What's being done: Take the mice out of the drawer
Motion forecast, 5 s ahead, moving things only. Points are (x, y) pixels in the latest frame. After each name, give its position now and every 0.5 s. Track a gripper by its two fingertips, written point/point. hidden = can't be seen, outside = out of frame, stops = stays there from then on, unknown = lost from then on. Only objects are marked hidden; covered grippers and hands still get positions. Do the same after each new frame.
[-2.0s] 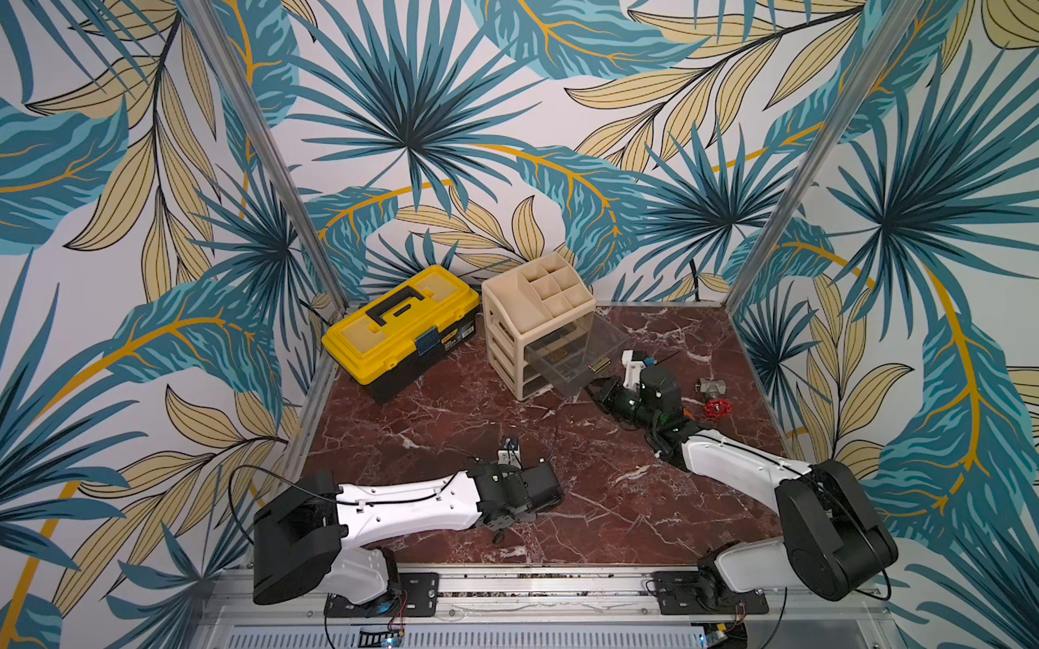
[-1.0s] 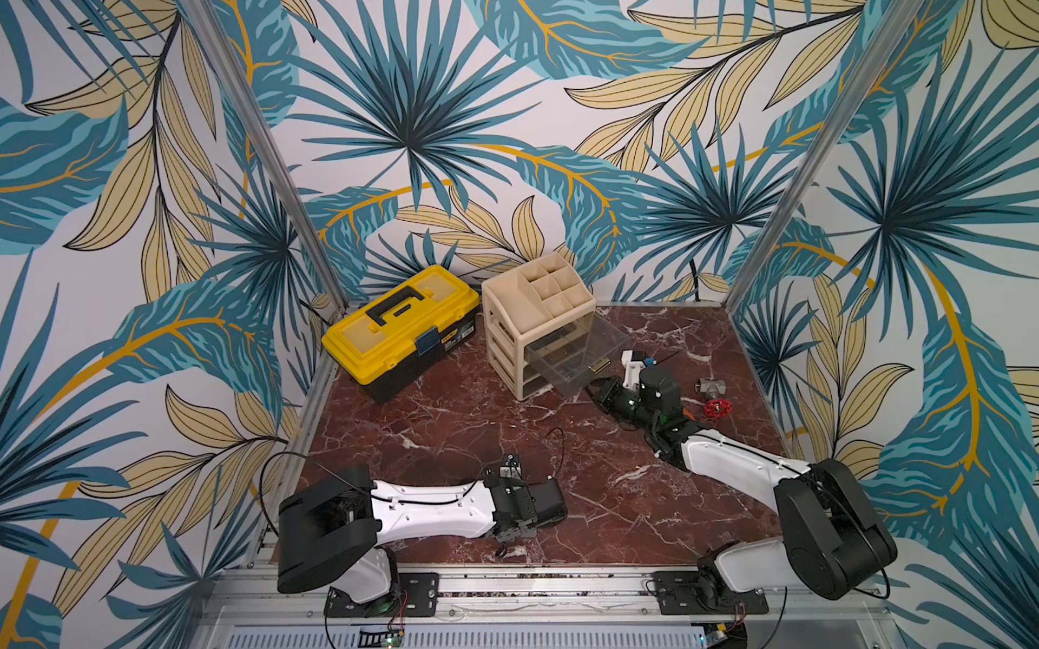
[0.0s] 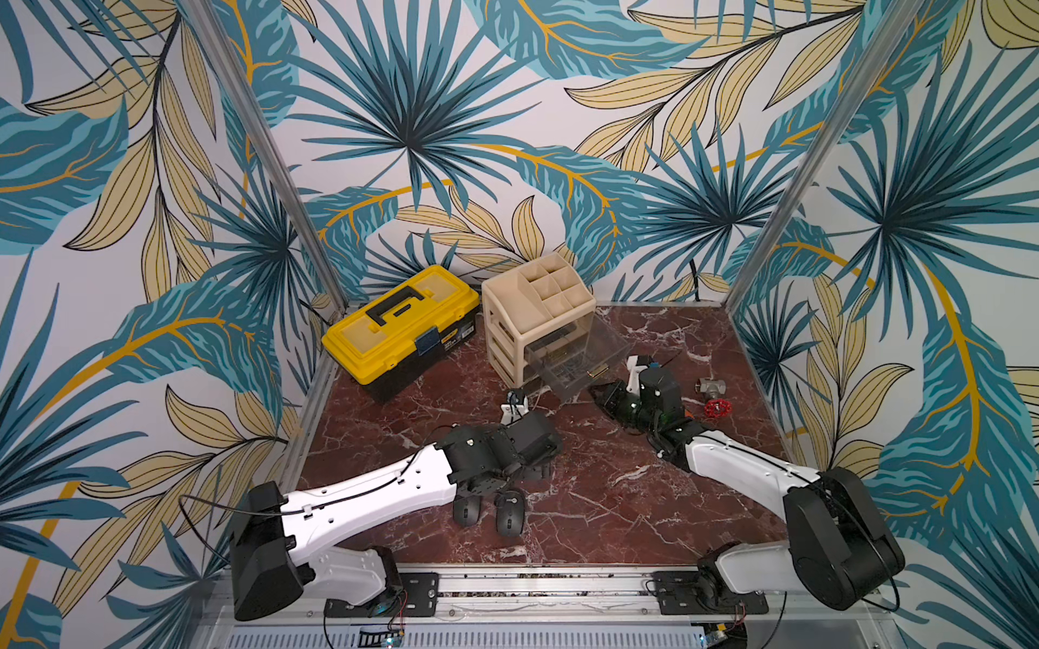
translucent drawer: (583, 357) (583, 357) (581, 355) (579, 353) (576, 350) (563, 342) (551, 334) (544, 329) stops
left gripper: (503, 472)/(544, 475) (503, 383)/(526, 378) (506, 355)/(523, 347) (508, 326)/(520, 315) (510, 304)/(518, 291) stops
right gripper: (593, 385)/(589, 393) (606, 388)/(602, 396) (601, 382)/(598, 390) (596, 376)/(593, 384) (591, 370)/(588, 378) (583, 364)/(580, 372) (575, 358)/(571, 366) stops

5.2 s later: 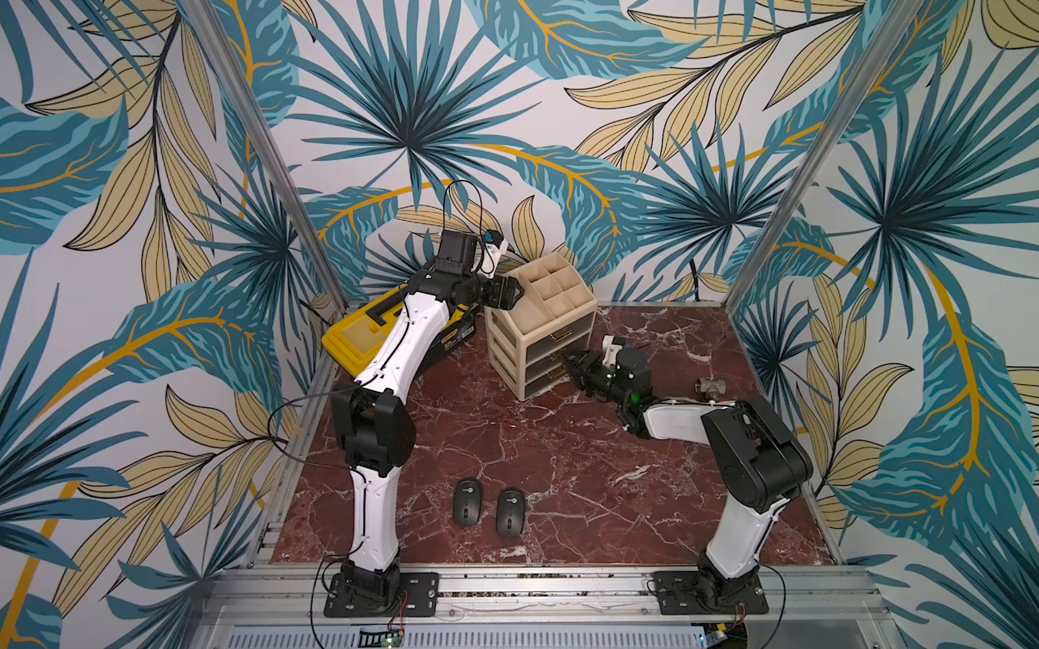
translucent drawer: (541, 359) (541, 359) (542, 359) (547, 362) (558, 372) (565, 378) (571, 383) stops
black computer mouse: hidden hidden hidden hidden (545, 376) (553, 384) (558, 392) stops
black computer mouse: hidden hidden hidden hidden (573, 359) (581, 367) (587, 374) stops
left gripper: (511, 305)/(521, 292) (511, 305)/(521, 292) (512, 305)/(521, 292) (513, 305)/(523, 290) (513, 305)/(523, 290) (514, 308)/(525, 293) (516, 311)/(527, 296) (529, 329)/(543, 314) (548, 354)/(567, 340) (561, 377)/(584, 362) (553, 386)/(576, 372)
right gripper: (567, 355)/(565, 362) (563, 354)/(561, 360) (563, 355)/(561, 360) (567, 360)/(565, 363) (578, 375)/(576, 378) (586, 385)/(585, 388) (592, 394)/(591, 398) stops

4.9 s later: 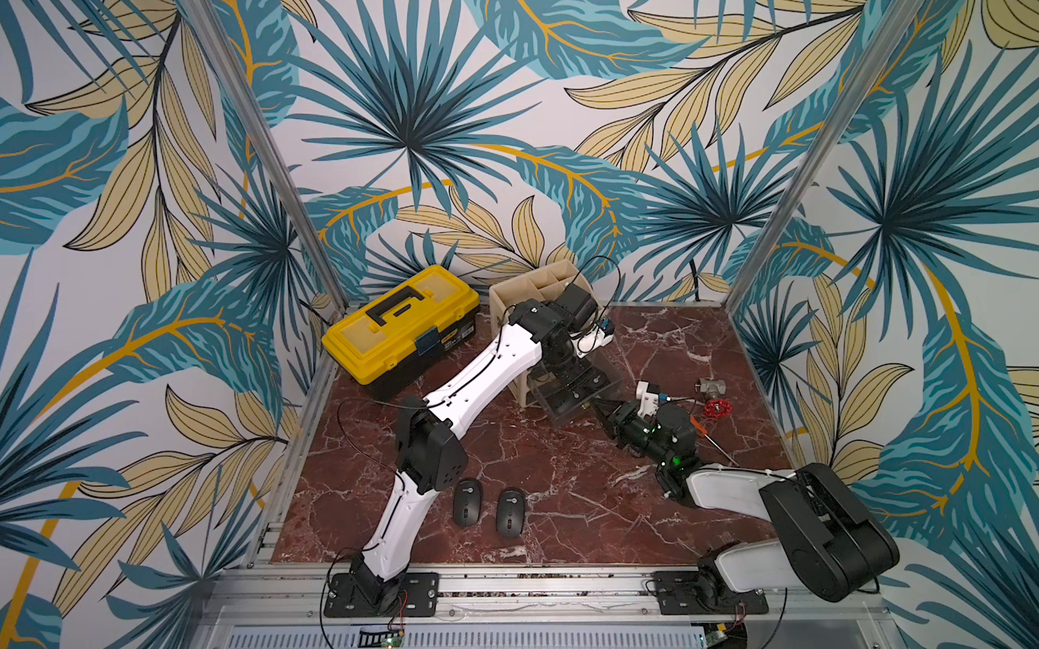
left gripper: (554, 385)/(576, 370) (552, 391)/(575, 378) (550, 399)/(573, 386) (552, 402)/(574, 389) (557, 407)/(578, 394) (556, 407)/(577, 394) (554, 405)/(576, 392) (551, 401)/(574, 388) stops
right gripper: (594, 398)/(593, 401) (594, 398)/(593, 401) (594, 398)/(593, 401) (594, 399)/(593, 402) (594, 404)/(593, 407) (593, 403)/(591, 407) (595, 400)/(593, 406) (602, 399)/(599, 407) (599, 417)/(596, 425) (591, 408)/(588, 416) (592, 400)/(587, 408)

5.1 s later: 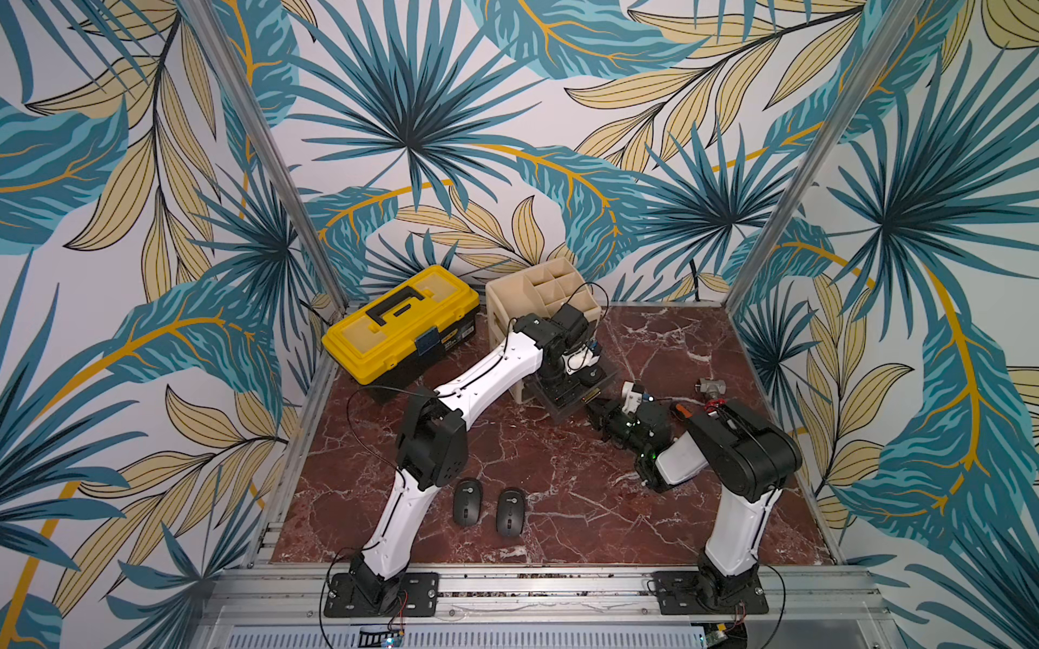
left gripper: (549, 398)/(573, 385) (549, 398)/(573, 385) (549, 399)/(573, 386) (550, 402)/(573, 388) (550, 401)/(573, 386) (552, 398)/(576, 385) (543, 402)/(571, 397) (537, 440)/(568, 440) (533, 490)/(565, 493) (526, 515)/(558, 520) (518, 518)/(551, 522)

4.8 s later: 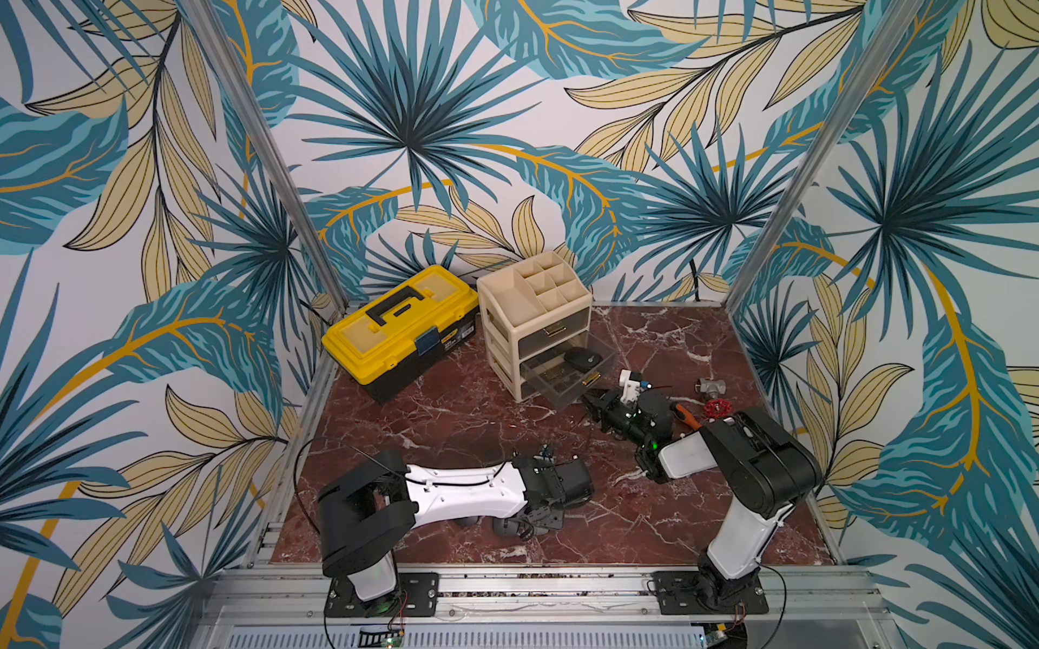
left gripper: (519, 518)/(552, 522) (515, 518)/(548, 522) (510, 518)/(547, 522) (522, 498)/(560, 504) (544, 466)/(579, 473) (548, 417)/(576, 423) (534, 384)/(557, 385) (526, 375)/(549, 375) stops
right gripper: (588, 388)/(583, 396) (588, 388)/(583, 396) (588, 388)/(583, 396) (588, 389)/(583, 397) (589, 391)/(584, 399) (589, 395)/(584, 403) (597, 398)/(593, 404) (613, 399)/(610, 408) (604, 367)/(602, 378) (593, 352)/(595, 366) (582, 353)/(590, 370)

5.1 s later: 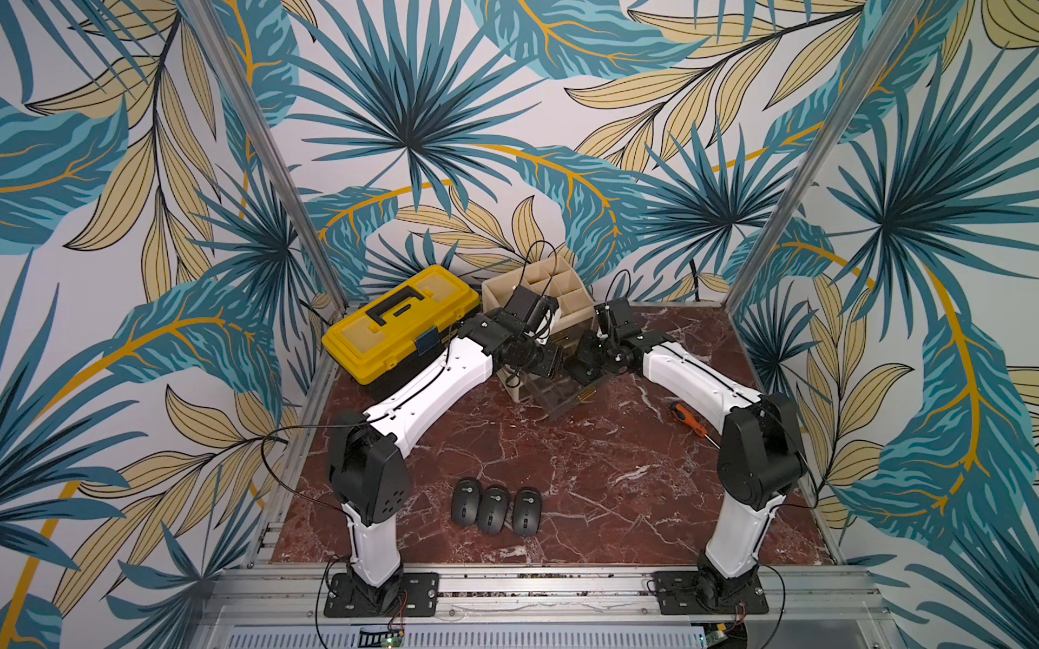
beige desktop organizer: (539, 325) (537, 325) (536, 326) (526, 329) (518, 333) (518, 333) (518, 333) (516, 333) (511, 334) stops
translucent drawer: (544, 328) (542, 329) (541, 329) (531, 333) (523, 336) (523, 336) (523, 336) (521, 336) (515, 337) stops
translucent drawer: (568, 380) (566, 380) (563, 381) (554, 381) (545, 389) stops
black computer mouse: (583, 368) (581, 369) (580, 370) (570, 372) (562, 381) (561, 381) (560, 381) (559, 382) (555, 382) stops
left gripper: (526, 375)/(549, 375) (527, 375)/(550, 375) (528, 375)/(550, 375) (529, 375)/(552, 375) (529, 375)/(552, 375) (525, 379)/(548, 380) (521, 390)/(544, 393) (526, 398)/(551, 400) (527, 402)/(552, 402) (528, 407)/(553, 404) (510, 394)/(534, 395)
right gripper: (580, 354)/(589, 372) (576, 355)/(588, 373) (573, 357)/(586, 375) (570, 352)/(580, 372) (570, 355)/(575, 375) stops

